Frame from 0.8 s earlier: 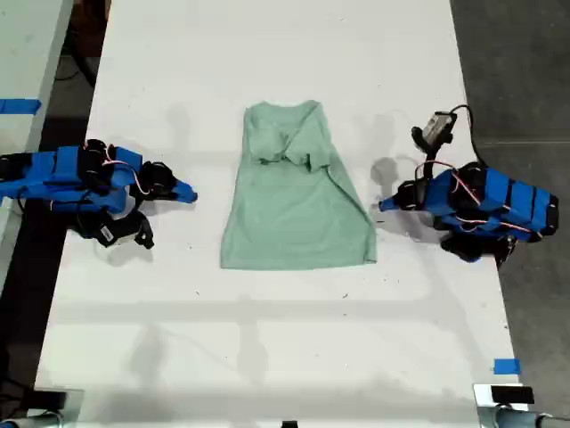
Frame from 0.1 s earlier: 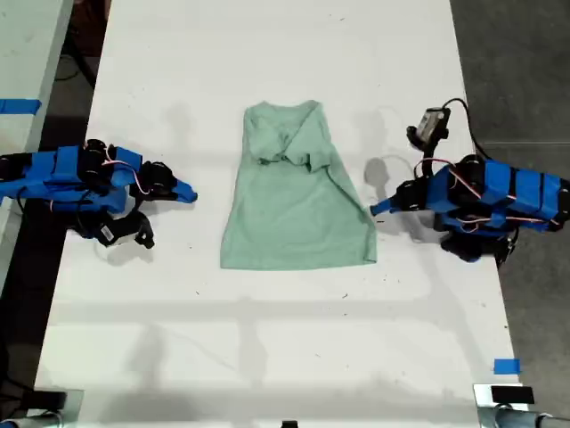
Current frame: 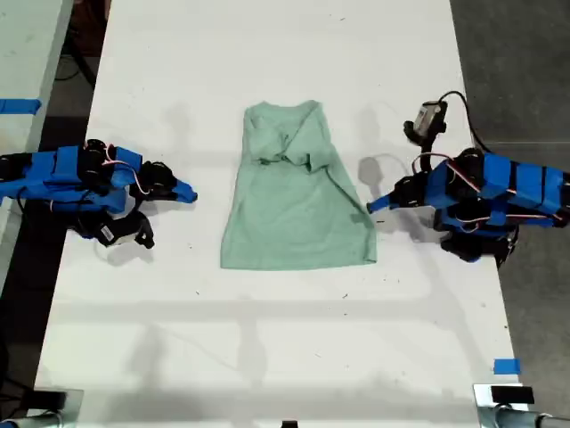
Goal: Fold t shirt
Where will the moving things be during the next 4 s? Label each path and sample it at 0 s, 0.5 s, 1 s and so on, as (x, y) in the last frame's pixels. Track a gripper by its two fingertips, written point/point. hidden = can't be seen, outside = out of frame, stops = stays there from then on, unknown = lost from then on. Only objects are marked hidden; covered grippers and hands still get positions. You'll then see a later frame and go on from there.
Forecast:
robot's right gripper: (390, 204)/(375, 204) (377, 215)/(361, 219) (380, 218)/(380, 219) (348, 208)/(348, 208) (315, 236)/(302, 240) (344, 213)/(332, 217) (383, 210)/(381, 210) stops

